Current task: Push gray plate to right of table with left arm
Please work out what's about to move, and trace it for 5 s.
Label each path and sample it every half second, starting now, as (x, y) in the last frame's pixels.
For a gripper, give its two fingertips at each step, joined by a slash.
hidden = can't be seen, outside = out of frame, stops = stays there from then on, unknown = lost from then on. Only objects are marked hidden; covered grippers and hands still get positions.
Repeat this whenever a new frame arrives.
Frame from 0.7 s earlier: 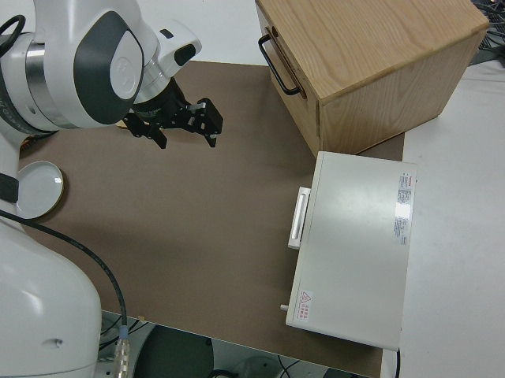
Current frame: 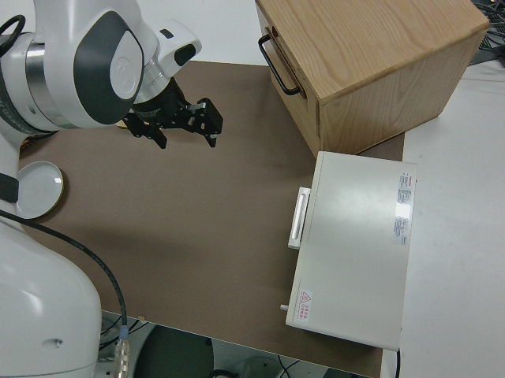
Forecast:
gray plate: (35, 190) (35, 190) (35, 190) (35, 190) (35, 190) (35, 190) (35, 190) (50, 195) (66, 200) (89, 207) (125, 214)
left gripper: outside outside outside outside outside (4, 190)/(6, 186) (8, 191)/(9, 188) (25, 197)/(27, 194) (42, 203)/(44, 199) (65, 210)/(68, 206) (101, 219)/(103, 215)

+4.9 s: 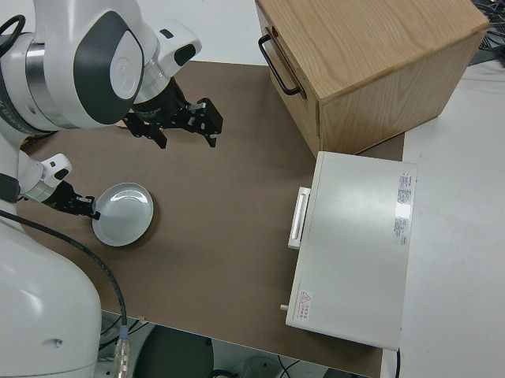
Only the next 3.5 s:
gray plate: (122, 214) (145, 216) (161, 217) (163, 218) (166, 219) stops
left gripper: (98, 219)/(100, 214) (120, 221)/(121, 217) (119, 212)/(121, 208) (86, 185)/(88, 181) (52, 158)/(54, 155) outside outside outside

